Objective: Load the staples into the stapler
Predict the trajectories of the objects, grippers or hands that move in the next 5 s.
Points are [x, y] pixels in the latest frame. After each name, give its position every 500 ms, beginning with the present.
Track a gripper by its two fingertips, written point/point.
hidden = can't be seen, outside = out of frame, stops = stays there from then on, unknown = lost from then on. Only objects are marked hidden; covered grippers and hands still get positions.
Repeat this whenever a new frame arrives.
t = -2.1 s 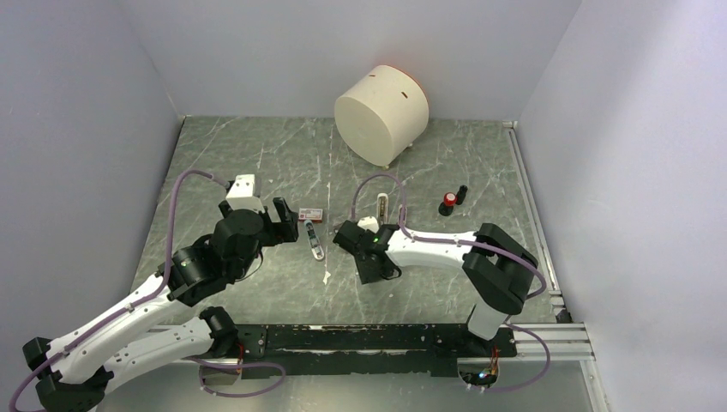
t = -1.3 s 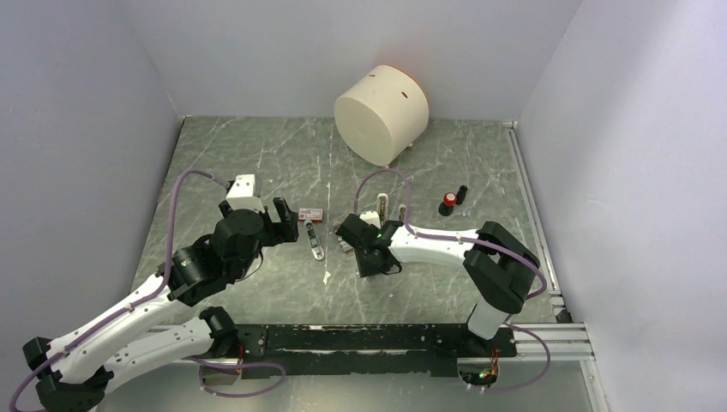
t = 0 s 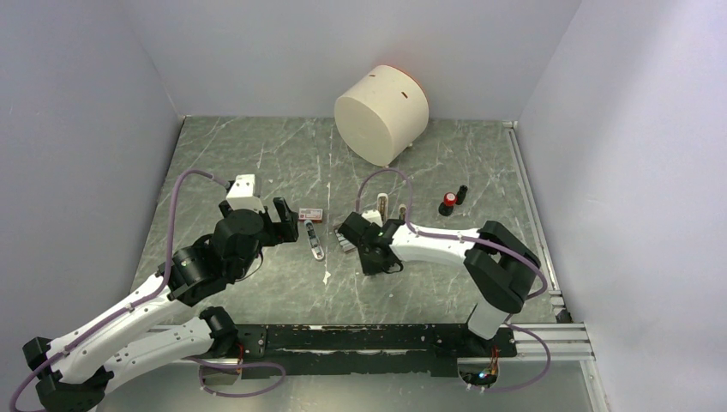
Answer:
robot's right gripper: [370, 271]/[374, 270] [394, 237]/[398, 237] [402, 223]/[406, 224] [401, 225]/[405, 225] [399, 224]/[403, 224] [401, 226]/[404, 226] stops

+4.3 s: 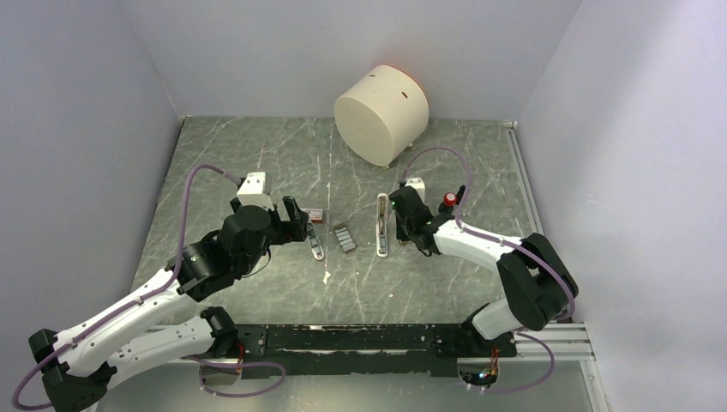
robot's left gripper: [273, 214]/[306, 213] [273, 214]/[306, 213] [273, 214]/[306, 213] [289, 223]/[321, 223] [320, 237]/[346, 240] [337, 245]/[359, 248] [361, 255]/[368, 256] [368, 258]/[373, 259] [375, 256]/[377, 256] stops
robot's right gripper: [402, 229]/[406, 228] [401, 231]/[405, 230] [397, 227]/[406, 227] [384, 208]/[405, 208] [375, 194]/[394, 195] [379, 198]/[388, 198] [377, 201]/[386, 201] [376, 202]/[385, 201] [377, 205]/[386, 205] [377, 214]/[386, 214] [379, 233]/[388, 232]

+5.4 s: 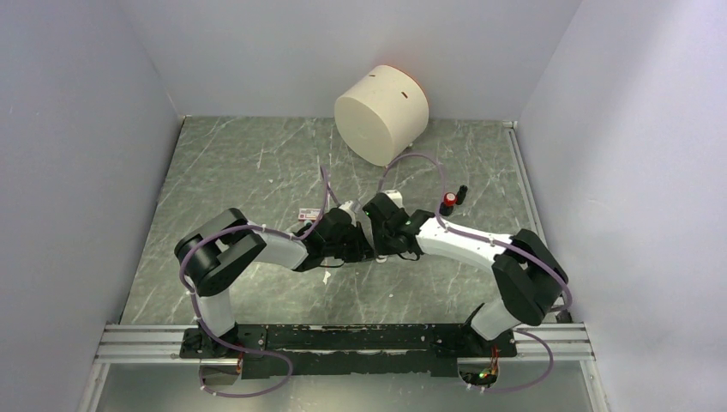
robot's left gripper: [376, 257]/[377, 257] [371, 259]/[372, 259] [359, 255]/[361, 255] [348, 249]/[353, 249] [305, 230]/[330, 227] [257, 231]/[284, 220] [247, 237]/[274, 225] [258, 245]/[283, 235] [283, 260]/[296, 256] [306, 257]/[314, 254] [317, 258]/[320, 256]
robot's right gripper: [378, 250]/[387, 249] [376, 252]/[385, 251] [377, 249]/[386, 248] [369, 239]/[385, 237] [344, 222]/[362, 218] [301, 220]/[319, 213] [300, 222]/[310, 218] [304, 224]/[311, 221] [307, 222]/[313, 219] [313, 223]/[319, 220] [314, 224]/[320, 221]

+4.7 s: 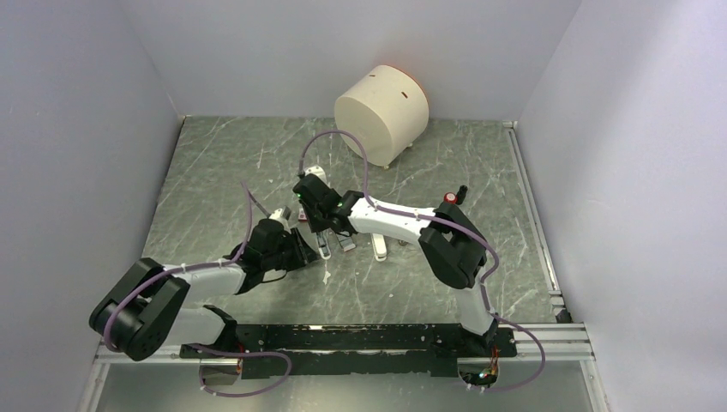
robot's left gripper: [313, 258]/[318, 256] [317, 257]/[321, 255] [319, 254]/[320, 253] [319, 253]/[320, 253] [320, 253]/[320, 252] [317, 252]/[318, 251] [309, 255]/[310, 255] [304, 256]/[306, 256] [302, 257]/[304, 256] [295, 247]/[304, 244] [286, 238]/[309, 230]
robot's right gripper: [313, 223]/[319, 220] [314, 224]/[320, 222] [314, 225]/[320, 223] [317, 231]/[323, 229] [320, 241]/[326, 238] [323, 248]/[329, 246] [324, 251]/[330, 249] [323, 254]/[329, 252] [320, 253]/[332, 248] [344, 221]/[362, 218] [390, 206]/[410, 207]

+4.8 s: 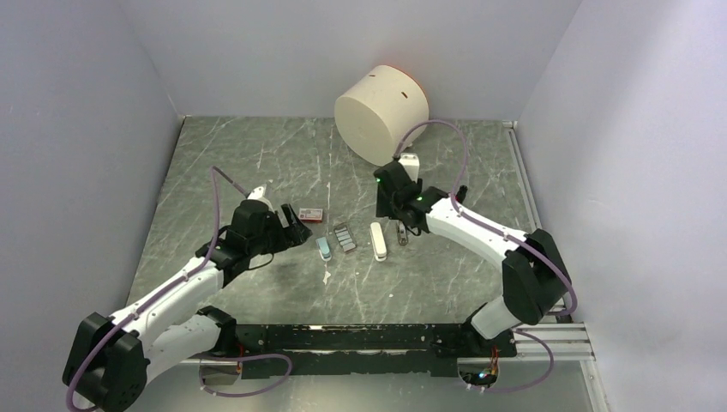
small beige stapler: [402, 225] [402, 225] [402, 225] [402, 226] [403, 227] [403, 228] [402, 225] [400, 219] [397, 214] stops
robot's left gripper: [286, 239]/[309, 231] [288, 239]/[311, 232] [291, 240]/[314, 234] [294, 241]/[317, 235] [307, 241]/[325, 237] [327, 235]/[340, 233] [342, 236]/[353, 234] [364, 223]/[374, 221] [377, 216]/[386, 214] [385, 222]/[390, 221] [391, 223]/[393, 223]
robot's right gripper: [383, 208]/[404, 209] [394, 209]/[411, 209] [395, 205]/[405, 204] [398, 206]/[404, 206] [401, 205]/[407, 205] [401, 208]/[408, 209] [403, 213]/[410, 213] [401, 206]/[408, 206] [397, 194]/[403, 194] stops

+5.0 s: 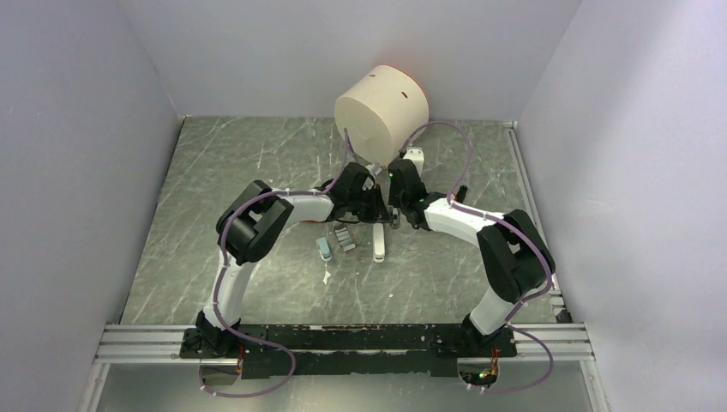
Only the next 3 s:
robot's left gripper: [391, 223]/[393, 223] [391, 221]/[392, 221] [391, 221]/[392, 221] [391, 221]/[392, 221] [381, 221]/[386, 221] [362, 198]/[376, 198] [277, 173]/[312, 173]
robot's right gripper: [395, 193]/[401, 193] [393, 201]/[399, 201] [393, 214]/[399, 214] [392, 218]/[398, 218] [389, 214]/[399, 215] [386, 199]/[415, 202] [437, 179]/[473, 188]

